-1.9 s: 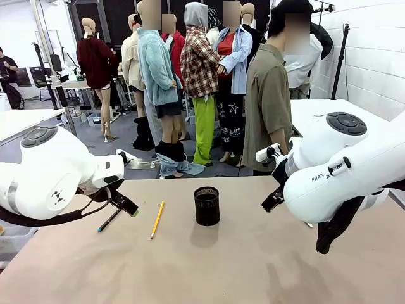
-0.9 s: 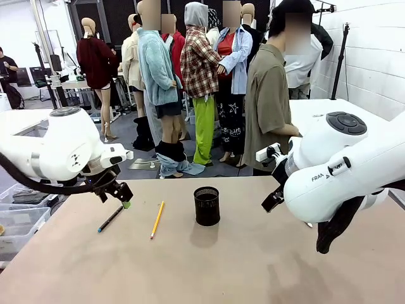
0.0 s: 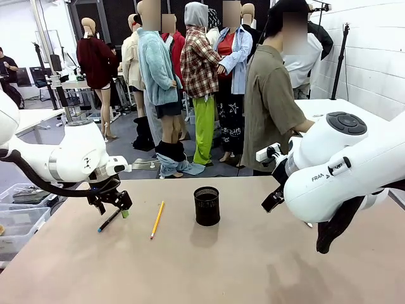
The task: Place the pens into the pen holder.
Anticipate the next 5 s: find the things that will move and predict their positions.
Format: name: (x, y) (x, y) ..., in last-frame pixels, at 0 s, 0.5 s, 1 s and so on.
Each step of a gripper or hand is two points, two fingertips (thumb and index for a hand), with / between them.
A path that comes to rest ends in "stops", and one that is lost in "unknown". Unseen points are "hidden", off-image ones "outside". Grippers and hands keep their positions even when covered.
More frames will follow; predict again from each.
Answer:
black pen with blue end: (110, 219) (110, 219) (112, 219) (114, 219) (128, 208) (149, 191) (165, 181) (179, 175) (192, 168) (199, 163) (205, 165)
hand on the left: (329, 127)/(335, 130) (329, 127)/(335, 130) (319, 116)/(324, 118) (309, 105)/(312, 107) (312, 105)/(316, 107) (324, 112)/(329, 115) (324, 109)/(330, 111) (316, 98)/(323, 99) (309, 90)/(317, 91) (312, 95)/(319, 98) (320, 103)/(323, 105)
robot's left gripper: (126, 217)/(105, 213) (124, 217)/(107, 214) (117, 219)/(110, 218) (115, 219)/(113, 219) (129, 208)/(127, 208) (155, 189)/(154, 188) (170, 174)/(170, 174) (174, 176)/(174, 175) (195, 169)/(195, 168) (199, 162)/(200, 161) (208, 167)/(209, 166)

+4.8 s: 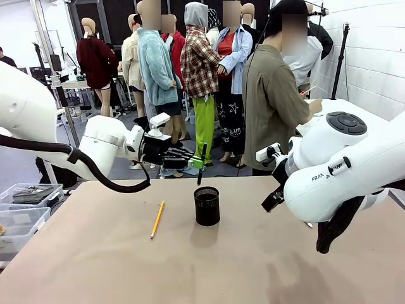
black pen with blue end: (202, 164) (209, 166) (208, 172) (207, 178) (208, 183) (209, 190) (210, 199) stops
short yellow pencil: (307, 91) hidden hidden hidden (307, 99) (303, 97) (301, 98) (295, 106) (279, 111) (251, 123) (241, 130)
pen with red end: hidden hidden hidden hidden hidden hidden hidden hidden hidden (254, 123) (246, 132)
hand on the left: (318, 101)/(322, 100) (321, 106)/(323, 112) (321, 109)/(323, 114) (318, 104)/(322, 107) (306, 100)/(309, 103) (304, 99)/(306, 101) (301, 102)/(304, 105) (297, 106)/(302, 113) (283, 109)/(287, 114) (252, 120)/(255, 124) (244, 130)/(247, 134)
hand on the right: (302, 94)/(305, 96) outside outside outside outside outside (298, 98)/(303, 98) (291, 102)/(296, 105) (278, 105)/(282, 109) (255, 117)/(254, 125) (249, 129)/(248, 136)
robot's left gripper: (203, 165)/(205, 163) (211, 166)/(212, 165) (211, 171)/(212, 171) (209, 179)/(210, 178) (209, 184)/(210, 183) (209, 189)/(210, 188) (207, 191)/(211, 188) (198, 184)/(201, 181) (179, 169)/(177, 165) (163, 173)/(156, 174) (157, 189)/(147, 191)

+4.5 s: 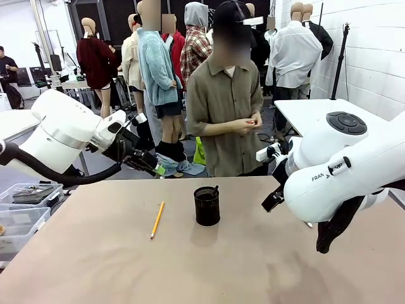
long yellow pencil: (158, 220) (158, 220) (158, 220) (158, 220) (158, 220) (158, 220) (153, 219) (153, 218) (161, 211) (167, 196) (153, 194)
short yellow pencil: (251, 123) (241, 130) (231, 138) (219, 143) (208, 146) (206, 150) (204, 149) (211, 146) (225, 143) (213, 133) (201, 153)
pen with red end: (254, 123) (246, 132) (239, 141) (230, 147) (217, 150) (216, 153) (214, 152) (220, 150) (234, 148) (222, 146) (204, 167)
grey pen with white tip: hidden hidden (236, 146) (230, 148) (217, 151) (216, 155) (215, 153) (220, 151) (234, 149) (224, 148) (203, 168)
hand on the left: (252, 120)/(255, 124) (244, 130)/(247, 134) (236, 139)/(240, 144) (226, 143)/(230, 149) (215, 147)/(220, 153) (213, 151)/(218, 156) (212, 149)/(217, 155) (218, 147)/(223, 153) (230, 144)/(235, 150) (219, 136)/(221, 145) (202, 154)/(201, 167)
hand on the right: (255, 117)/(254, 125) (249, 129)/(248, 136) (243, 141)/(242, 148) (237, 148)/(234, 153) (225, 151)/(221, 158) (223, 154)/(219, 160) (223, 153)/(219, 159) (228, 151)/(225, 157) (240, 150)/(239, 156) (255, 166)/(252, 172) (277, 167)/(274, 174)
robot's left gripper: (163, 173)/(156, 174) (157, 189)/(147, 191) (160, 204)/(149, 205) (164, 211)/(153, 211) (167, 213)/(155, 212) (164, 214)/(153, 213) (160, 215)/(154, 214) (158, 215)/(156, 214) (168, 205)/(167, 205) (174, 190)/(172, 190) (158, 190)/(157, 189)

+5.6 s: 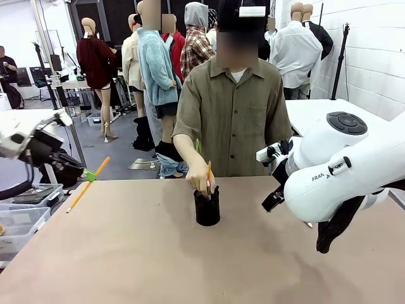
long yellow pencil: (88, 185) (98, 183) (136, 166) (172, 152) (193, 154) (199, 159) (206, 165) (210, 172) (211, 183) (212, 192) (214, 193)
short yellow pencil: (209, 181) (209, 195) (209, 201) stops
pen with red end: (209, 195) (209, 202) (209, 207) stops
hand on the left: (212, 187)/(206, 194) (206, 167)/(198, 174) (197, 169)/(195, 176) (186, 181)/(183, 187) (188, 180)/(184, 187) (193, 180)/(190, 187) (199, 179)/(196, 187) (201, 179)/(198, 187) (198, 180)/(195, 187) stops
hand on the right: (275, 170)/(273, 177) (273, 170)/(271, 178) (266, 174)/(266, 182) (262, 177)/(263, 185) (265, 176)/(266, 184) (269, 176)/(270, 183) (272, 175)/(273, 183) (273, 175)/(274, 183) (269, 176)/(270, 184) (265, 177)/(266, 184) (265, 177)/(266, 184)
robot's left gripper: (95, 179)/(95, 178) (101, 180)/(101, 179) (137, 157)/(138, 156) (176, 148)/(177, 146) (193, 147)/(194, 146) (200, 153)/(201, 151) (210, 156)/(210, 155) (211, 167)/(212, 166) (209, 173)/(210, 172) (206, 178)/(210, 173) (196, 174)/(205, 165)

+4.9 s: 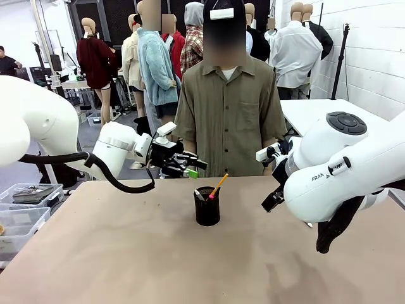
robot's left gripper: (200, 177)/(208, 168) (176, 153)/(181, 145) (149, 153)/(145, 149) (131, 169)/(121, 167) stops
robot's right gripper: (288, 194)/(267, 209) (288, 194)/(267, 209) (288, 194)/(267, 209) (288, 194)/(267, 209) (288, 194)/(267, 209) (320, 185)/(297, 197) (324, 189)/(300, 197) (314, 198)/(292, 204) (307, 202)/(286, 208) (304, 204)/(286, 209) (299, 206)/(290, 208)

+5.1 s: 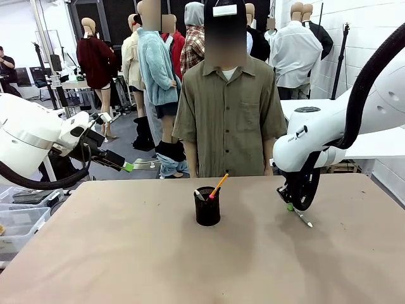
silver pen: (300, 214) (302, 214) (289, 198) (261, 174) (242, 161) (232, 162) (221, 163) (210, 158) (205, 161) (202, 167) (202, 175)
robot's right gripper: (297, 206)/(291, 209) (296, 208)/(293, 209) (282, 192)/(280, 193) (253, 164)/(251, 165) (232, 150)/(232, 151) (232, 151)/(232, 153) (216, 154)/(218, 156) (207, 148)/(209, 150) (201, 151)/(202, 153) (200, 159)/(202, 161) (200, 167)/(201, 169)

